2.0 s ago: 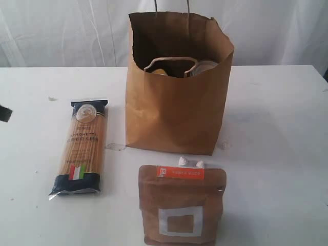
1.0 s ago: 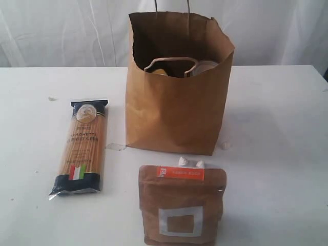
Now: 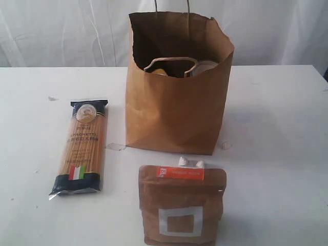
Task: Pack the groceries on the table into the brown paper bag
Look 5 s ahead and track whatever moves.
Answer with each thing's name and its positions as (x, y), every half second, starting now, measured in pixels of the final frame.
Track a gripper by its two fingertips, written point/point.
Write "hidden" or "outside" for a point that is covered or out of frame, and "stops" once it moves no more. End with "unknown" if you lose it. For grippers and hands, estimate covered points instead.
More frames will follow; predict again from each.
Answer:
brown pouch with orange label: (182, 206) (182, 206) (182, 206) (182, 206) (182, 206) (182, 206) (182, 206) (183, 205) (182, 193) (174, 164) (167, 136)
robot's right gripper: outside (278, 156)/(278, 156) (215, 192)/(223, 140) (192, 166)/(213, 109) (184, 162)/(213, 114) (178, 203)/(197, 156) (178, 220)/(196, 177) (180, 229)/(198, 187) (182, 214)/(194, 193) (191, 194)/(205, 174) (158, 166)/(178, 150)

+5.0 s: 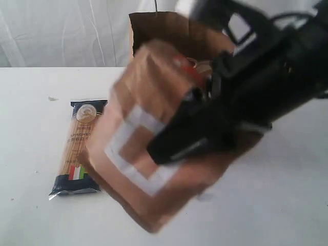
brown pouch with orange label: (167, 136) (169, 91) (172, 47) (172, 31) (169, 57) (166, 66) stops
robot's right gripper: (158, 166)/(178, 150) outside (161, 24)/(184, 13) (162, 45)/(181, 33) (153, 39)/(176, 25) (155, 23)/(180, 8) outside (296, 157)/(296, 157) (243, 129)/(243, 129) (224, 143)/(232, 136) (221, 149)/(228, 142)

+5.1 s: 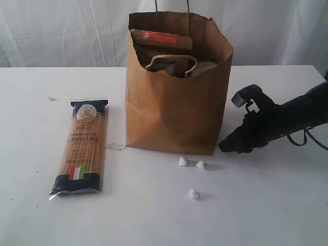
small white lump: hidden hidden (222, 147) (231, 128) (242, 72) (225, 16) (200, 54) hidden hidden hidden hidden
robot's right gripper: (220, 148)/(228, 141) (221, 150)/(227, 144) (223, 148)/(224, 147) (231, 137)/(232, 137) (247, 74)/(248, 73) (229, 6)/(229, 6) (204, 28)/(206, 27) (200, 29)/(207, 28) outside (315, 45)/(316, 45) (277, 130)/(277, 130)

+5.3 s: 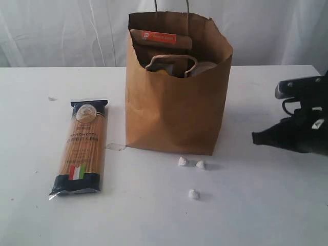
small white lump: (200, 165) hidden hidden hidden hidden hidden hidden hidden hidden (208, 165) (208, 165)
robot's right gripper: (278, 130)/(278, 130) (200, 149)/(200, 149) (177, 172)/(192, 165) (170, 168)/(190, 159) (167, 174)/(186, 164) (178, 164)/(196, 158) (178, 166)/(196, 160) (185, 163)/(190, 161) (201, 172)/(206, 170) (239, 207)/(243, 205) (237, 78)/(241, 77)

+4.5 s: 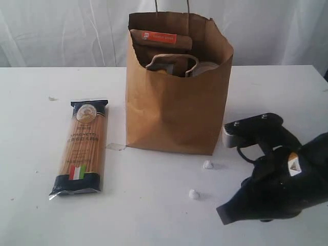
brown pouch with orange label: (165, 67) (165, 67) (165, 67) (165, 67) (165, 67) (165, 67) (165, 71) (166, 73) stops
robot's right gripper: (239, 207)/(243, 205) (237, 78)/(241, 77) outside (180, 22)/(183, 21) (179, 28)/(183, 26) (186, 65)/(196, 61) (277, 21)/(278, 21) (311, 52)/(311, 52) (243, 171)/(243, 171) (212, 174)/(220, 169) (205, 166)/(221, 158)

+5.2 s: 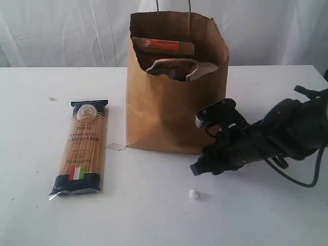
robot's right gripper: (201, 165)/(217, 157) (204, 170)/(219, 162) (210, 165)/(215, 163) (198, 166)/(202, 165) (164, 182)/(167, 182) outside (219, 75)/(223, 74) (183, 29)/(190, 28) (182, 54)/(192, 53) (215, 40)/(223, 37) (273, 85)/(274, 84)

